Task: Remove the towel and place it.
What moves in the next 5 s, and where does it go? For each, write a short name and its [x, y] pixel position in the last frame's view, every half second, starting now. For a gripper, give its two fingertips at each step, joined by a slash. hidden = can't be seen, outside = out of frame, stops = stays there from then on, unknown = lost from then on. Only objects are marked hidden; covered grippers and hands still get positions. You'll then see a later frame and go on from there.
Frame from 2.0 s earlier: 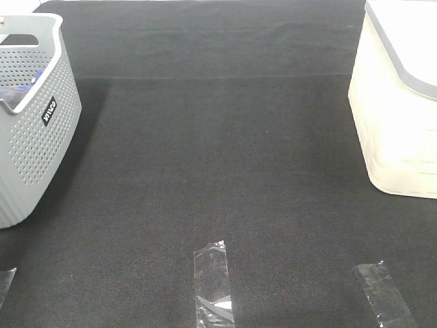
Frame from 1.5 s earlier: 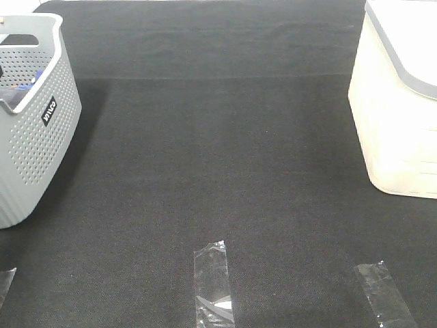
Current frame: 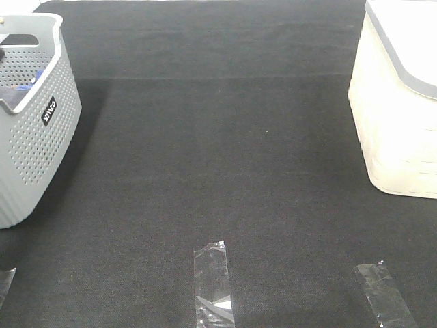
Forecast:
grey-purple towel: [8, 98] [13, 72] [19, 48] [88, 42] [120, 64] [141, 76] stops
right gripper: outside outside outside outside outside outside [320, 154]/[348, 124] [257, 136]/[286, 117] [219, 149]/[249, 130] [204, 146]/[229, 127] [191, 147]/[215, 132]

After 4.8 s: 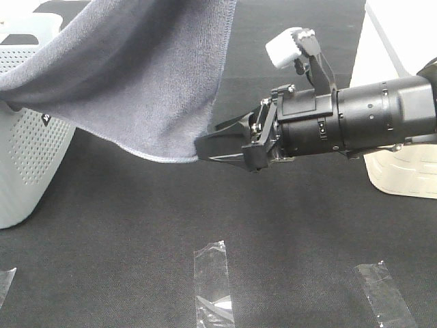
grey-purple towel: [140, 74] [141, 74] [142, 74] [142, 74] [141, 73] [144, 91] [150, 89] [178, 78] [179, 63] [189, 72] [267, 72]
right gripper: [195, 148]/[215, 133] [184, 145]/[215, 130] [180, 144]/[214, 129] [179, 142]/[210, 129] [185, 138]/[193, 132] [187, 136]/[189, 133] [208, 133]/[210, 128] [304, 93]/[301, 89] [364, 29]/[361, 27] outside outside

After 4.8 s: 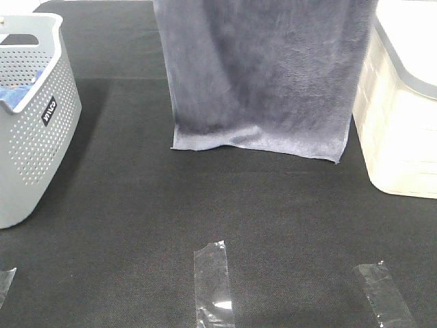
grey-purple towel: [265, 72] [268, 72] [250, 74] [231, 63] [225, 62] [232, 66] [237, 75] [237, 100] [236, 125] [238, 156] [241, 190]

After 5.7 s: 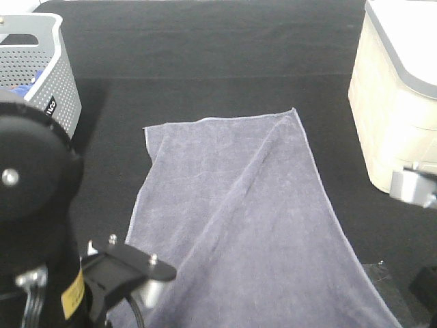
grey-purple towel: [246, 236] [245, 236] [237, 233] stops
left gripper: outside outside outside outside [101, 172]/[152, 172] [100, 78]/[148, 79] [144, 98]/[181, 98] [154, 104]/[188, 102] [146, 105]/[180, 102] stops
right gripper: outside outside outside [399, 262]/[374, 256] [386, 126]/[342, 122] [343, 67]/[304, 64] [311, 67]/[279, 68] [305, 99]/[279, 102] [308, 112]/[284, 116] [303, 117]/[287, 120] [296, 119]/[290, 120]

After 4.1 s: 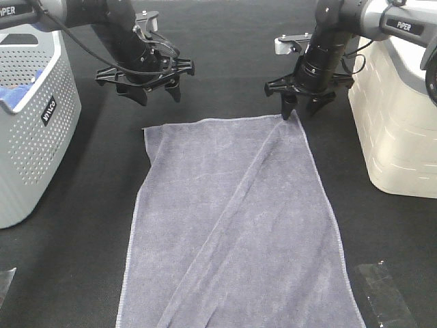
grey-purple towel: [237, 233] [237, 233] [237, 233] [237, 231] [237, 231] [237, 231] [237, 231] [235, 228] [232, 219] [230, 205] [227, 198]
left gripper: [144, 105]/[178, 102] [145, 106]/[178, 102] [145, 106]/[179, 102] [143, 113]/[180, 108] [138, 127]/[174, 122] [134, 130]/[168, 127] [144, 134]/[162, 133] [151, 125]/[156, 125] [149, 97]/[153, 97] [148, 55]/[152, 55] [152, 53]/[156, 53]
right gripper: [309, 115]/[285, 120] [301, 118]/[288, 120] [294, 120]/[291, 120] [295, 114]/[292, 115] [295, 115]/[292, 115] [295, 115]/[292, 115] [295, 115]/[292, 115] [295, 110]/[292, 111] [295, 94]/[291, 94] [292, 67]/[289, 67] [293, 42]/[290, 42]

